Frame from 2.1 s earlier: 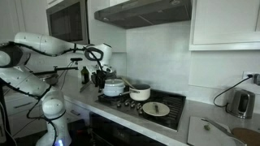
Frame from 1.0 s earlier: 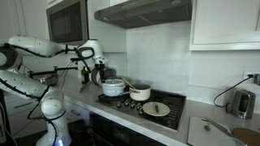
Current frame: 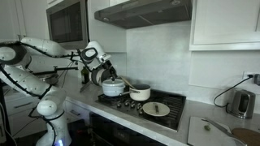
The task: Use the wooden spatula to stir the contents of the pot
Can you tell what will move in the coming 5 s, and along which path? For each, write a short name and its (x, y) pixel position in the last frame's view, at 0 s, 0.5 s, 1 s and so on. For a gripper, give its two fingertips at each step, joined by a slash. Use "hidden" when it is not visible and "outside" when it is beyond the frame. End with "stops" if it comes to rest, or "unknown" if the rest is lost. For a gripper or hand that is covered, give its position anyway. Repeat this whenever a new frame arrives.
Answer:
gripper: (114, 80)/(117, 77) (119, 79)/(121, 75) (119, 79)/(121, 76) (117, 78)/(119, 74) (117, 76)/(121, 73) (119, 77)/(123, 75) (121, 79)/(125, 77) (123, 80)/(126, 77) stops

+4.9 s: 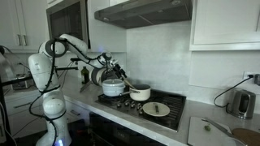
wooden spatula: (132, 87) (132, 87) (132, 87) (132, 87) (132, 86) (133, 86) (134, 85) (135, 84) (138, 82) stops
gripper: (124, 80)/(126, 78) (123, 80)/(126, 78) (124, 80)/(125, 79) (125, 81)/(126, 80) (125, 80)/(126, 80) (126, 80)/(127, 79) (128, 78)/(129, 77) (130, 76)/(131, 75) (132, 71)/(133, 70) (135, 71)/(135, 70) (136, 72)/(136, 71)

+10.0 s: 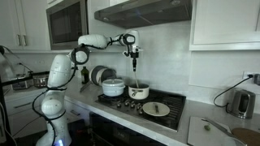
wooden spatula: (137, 82) (137, 83) (135, 82) (133, 82) (133, 82) (133, 81) (135, 81) (136, 81) (134, 81) stops
gripper: (135, 71)/(135, 71) (135, 72)/(135, 72) (133, 72)/(133, 71) (130, 71)/(130, 70) (126, 71)/(126, 71) (125, 71)/(125, 70) (128, 71)/(128, 70) (130, 71)/(129, 71) (127, 70)/(127, 70) stops

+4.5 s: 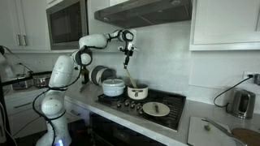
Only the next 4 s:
wooden spatula: (132, 80) (132, 81) (133, 82) (133, 83) (131, 84) stops
gripper: (125, 69)/(125, 69) (126, 71)/(126, 70) (126, 73)/(126, 72) (128, 74)/(127, 74) (128, 74)/(127, 73) (129, 73)/(128, 72) (131, 69)/(131, 68) (133, 67)/(133, 65) (133, 68)/(133, 66)

